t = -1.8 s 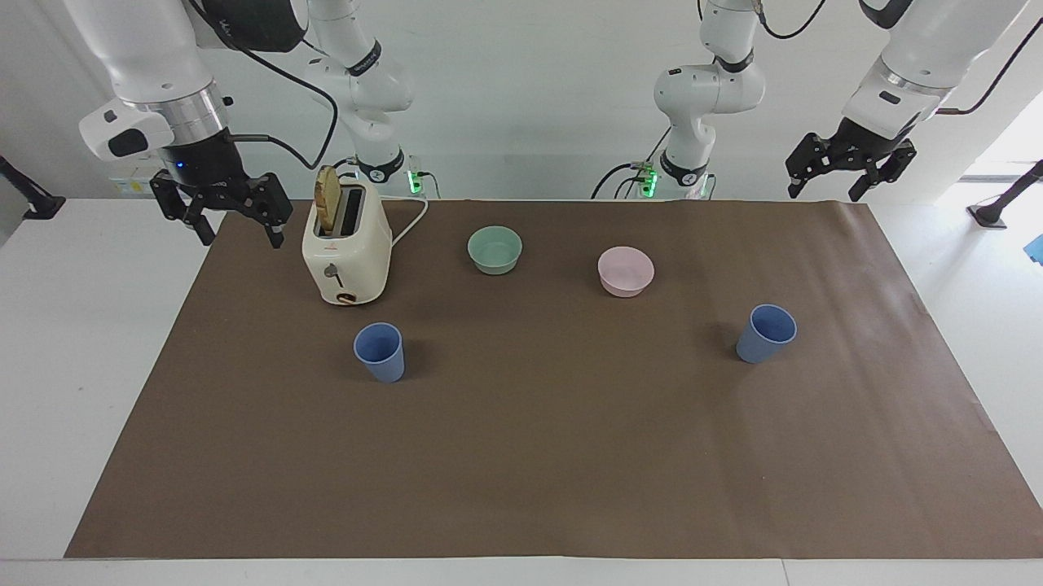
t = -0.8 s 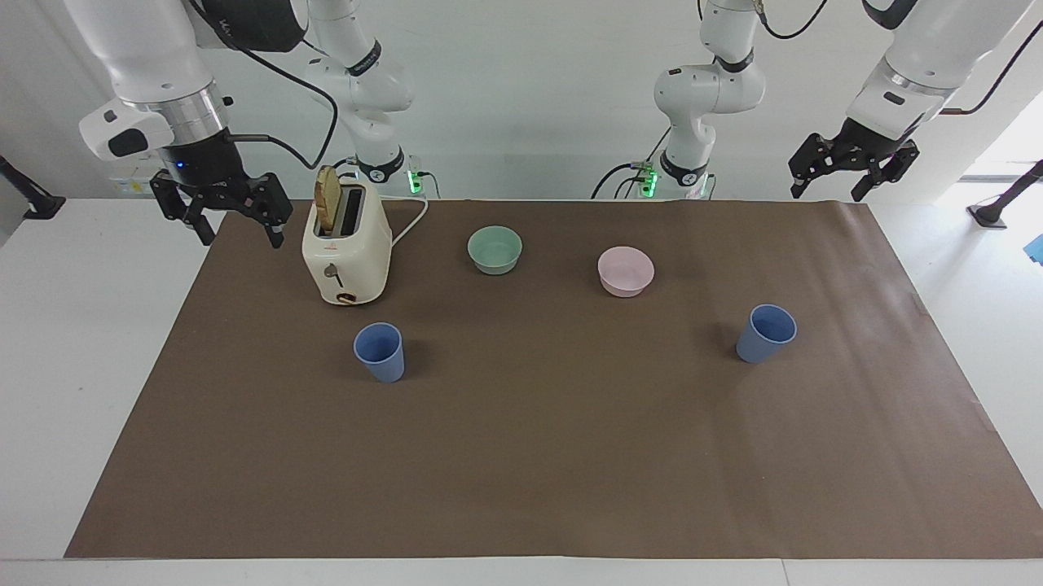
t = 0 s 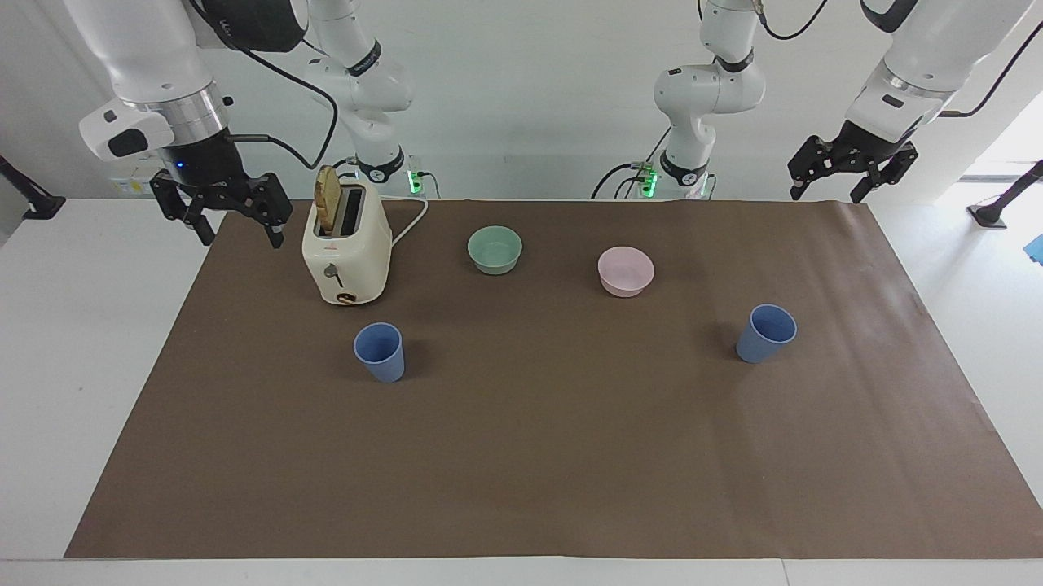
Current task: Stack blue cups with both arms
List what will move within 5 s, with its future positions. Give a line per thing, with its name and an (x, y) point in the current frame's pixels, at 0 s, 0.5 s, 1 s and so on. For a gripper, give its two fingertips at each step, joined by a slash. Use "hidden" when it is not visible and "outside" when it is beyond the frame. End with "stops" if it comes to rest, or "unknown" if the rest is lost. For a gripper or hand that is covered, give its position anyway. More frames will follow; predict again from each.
blue cup: (766, 334) (766, 334) (766, 334) (766, 334) (766, 334) (765, 332) (773, 316) (726, 297) (612, 307) (564, 322) (555, 326)
robot's left gripper: (798, 196)/(854, 198) (800, 201)/(856, 203) (802, 239)/(856, 239) (793, 295)/(838, 290) (772, 323)/(813, 315) (771, 328)/(793, 324) (793, 323)/(795, 323) (749, 286)/(751, 286) (626, 301)/(627, 300) (577, 321)/(579, 321) (572, 324)/(574, 324)

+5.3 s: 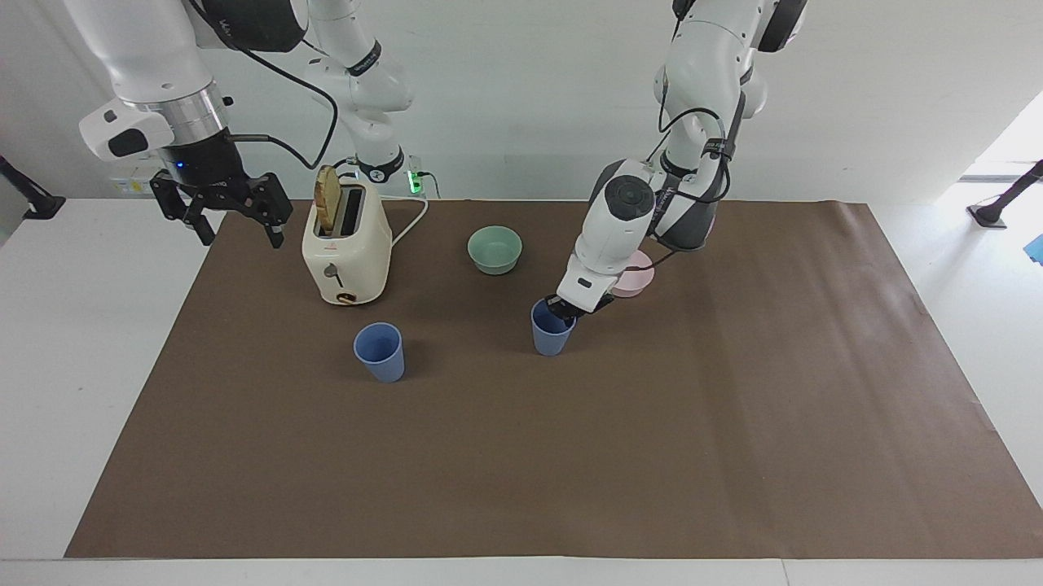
blue cup: (380, 352) (380, 352) (380, 352) (380, 352) (380, 352) (380, 352) (380, 351) (386, 350) (417, 313) (496, 286) (539, 272)
robot's left gripper: (568, 325)/(570, 325) (578, 328)/(610, 321) (635, 315)/(680, 306) (693, 278)/(743, 276) (722, 257)/(774, 255) (758, 245)/(811, 241) (777, 223)/(833, 223) (769, 220)/(825, 221) (778, 216)/(834, 216) (783, 207)/(840, 207) (786, 207)/(843, 207)
robot's right gripper: (211, 241)/(276, 244) (216, 242)/(280, 244) (265, 274)/(323, 274) (308, 326)/(361, 323) (324, 337)/(373, 334) (330, 347)/(378, 341) (352, 351)/(362, 350) (364, 348)/(366, 348) (391, 310)/(394, 309) (466, 280)/(469, 280) (515, 264)/(517, 263)

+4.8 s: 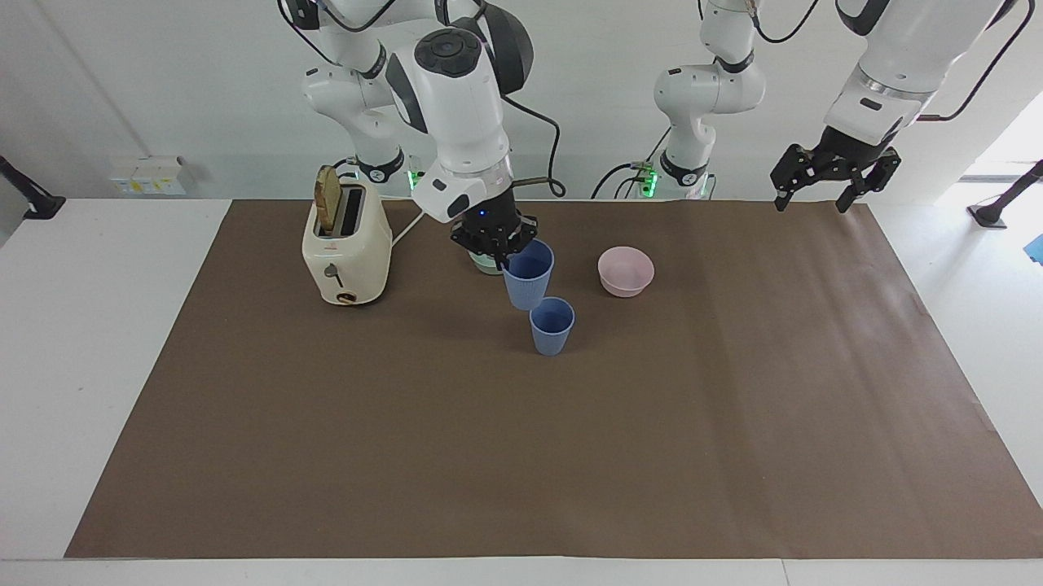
blue cup: (526, 275) (554, 269) (554, 285) (554, 299) (552, 307) (552, 318) stops
robot's right gripper: (499, 268)/(502, 268) (528, 264)/(530, 264) (531, 285)/(534, 285) (529, 292)/(532, 292) (529, 301)/(531, 301) (527, 311)/(533, 311) (511, 312)/(545, 310) (455, 307)/(507, 306) (359, 301)/(416, 301) (267, 268)/(330, 266) (246, 246)/(310, 246)

